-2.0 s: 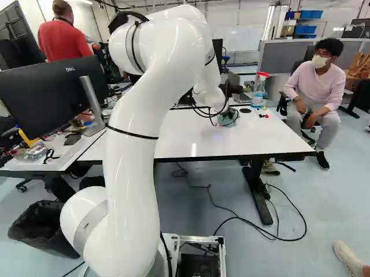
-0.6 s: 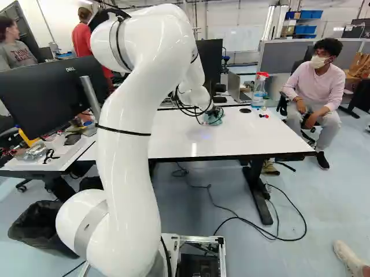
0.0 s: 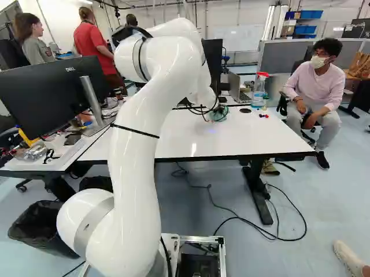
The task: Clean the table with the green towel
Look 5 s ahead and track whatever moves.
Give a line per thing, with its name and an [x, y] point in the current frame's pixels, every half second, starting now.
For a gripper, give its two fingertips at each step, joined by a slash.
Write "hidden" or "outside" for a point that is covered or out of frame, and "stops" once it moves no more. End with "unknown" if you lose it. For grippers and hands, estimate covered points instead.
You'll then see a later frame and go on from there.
green towel: [219, 115] [224, 113] [228, 115] [229, 118] [224, 120] [217, 119] [214, 118] [210, 119] [207, 120] [202, 122] [196, 126]
robot's right gripper: [220, 113]/[223, 113] [226, 111]/[229, 112] [230, 114]/[234, 114] [231, 117]/[235, 117] [226, 118]/[229, 119] [218, 118]/[221, 118] [215, 115]/[219, 115] [215, 113]/[218, 114] [210, 115]/[213, 116] [202, 119]/[205, 120] [196, 125]/[200, 125]

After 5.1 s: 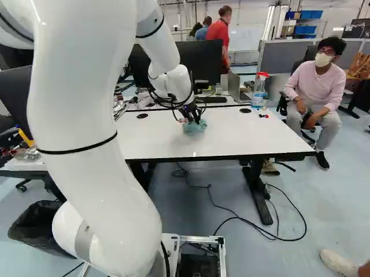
green towel: [195, 126] [197, 124] [205, 116] [211, 114] [213, 114] [212, 119] [213, 121] [212, 122] [212, 122] [211, 122] [208, 121]
robot's right gripper: [196, 125]/[200, 125] [197, 122]/[201, 123] [206, 113]/[210, 114] [213, 111]/[217, 112] [214, 112]/[217, 113] [214, 117]/[217, 117] [214, 118]/[217, 118] [213, 121]/[216, 121] [213, 121]/[216, 121] [212, 121]/[215, 121] [208, 118]/[211, 118]

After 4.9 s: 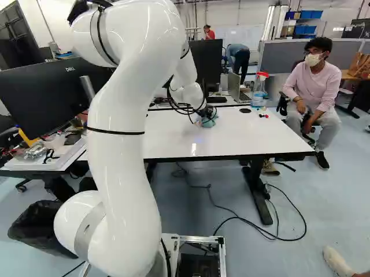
green towel: [208, 121] [212, 119] [217, 120] [217, 123] [213, 123] [210, 121] [212, 118] [218, 117] [221, 119] [220, 122] [214, 123]
robot's right gripper: [208, 119]/[211, 119] [212, 117]/[216, 117] [220, 118]/[223, 119] [220, 122]/[223, 122] [213, 122]/[216, 123] [210, 119]/[213, 119] [212, 116]/[216, 116] [220, 115]/[223, 116] [224, 118]/[227, 118] [222, 121]/[225, 122] [214, 121]/[218, 122]

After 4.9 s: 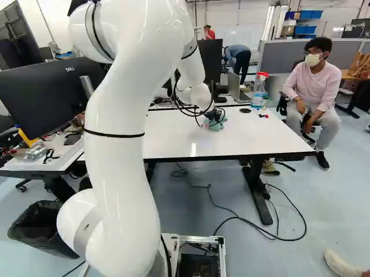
green towel: [215, 123] [211, 122] [210, 121] [205, 121] [201, 122] [200, 122] [205, 120] [210, 116] [216, 112] [221, 109] [226, 105]
robot's right gripper: [216, 121]/[219, 122] [212, 120]/[215, 121] [211, 117]/[215, 118] [207, 119]/[210, 120] [202, 121]/[205, 122] [201, 121]/[205, 122] [205, 119]/[208, 119] [212, 115]/[216, 115] [217, 111]/[220, 111] [222, 106]/[225, 107] [226, 103]/[230, 103]

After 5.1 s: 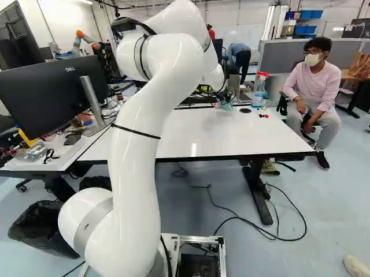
green towel: [227, 104] [227, 108] [227, 111] [227, 113] [227, 114] [227, 114] [226, 114] [226, 114] [228, 114] [230, 115] [232, 116]
robot's right gripper: [227, 102]/[230, 103] [229, 103]/[232, 104] [229, 107]/[232, 107] [228, 111]/[231, 112] [228, 112]/[231, 112] [228, 112]/[231, 113] [228, 112]/[231, 113] [223, 112]/[226, 113] [224, 110]/[227, 111] [231, 111]/[234, 112] [233, 114]/[237, 115]

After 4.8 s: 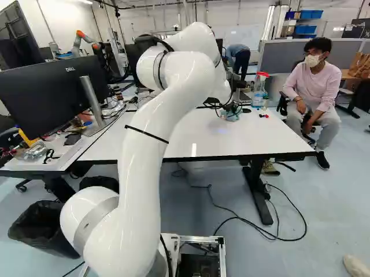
green towel: [232, 115] [232, 118] [225, 119] [222, 116] [225, 114] [231, 115] [231, 117] [229, 118] [223, 117] [222, 115] [221, 113]
robot's right gripper: [233, 113]/[236, 114] [233, 116]/[236, 117] [226, 117]/[230, 118] [223, 114]/[226, 115] [226, 112]/[229, 113] [233, 113]/[236, 113] [234, 116]/[238, 117] [229, 117]/[232, 118] [223, 115]/[226, 115] [224, 112]/[227, 113] [224, 109]/[227, 110]

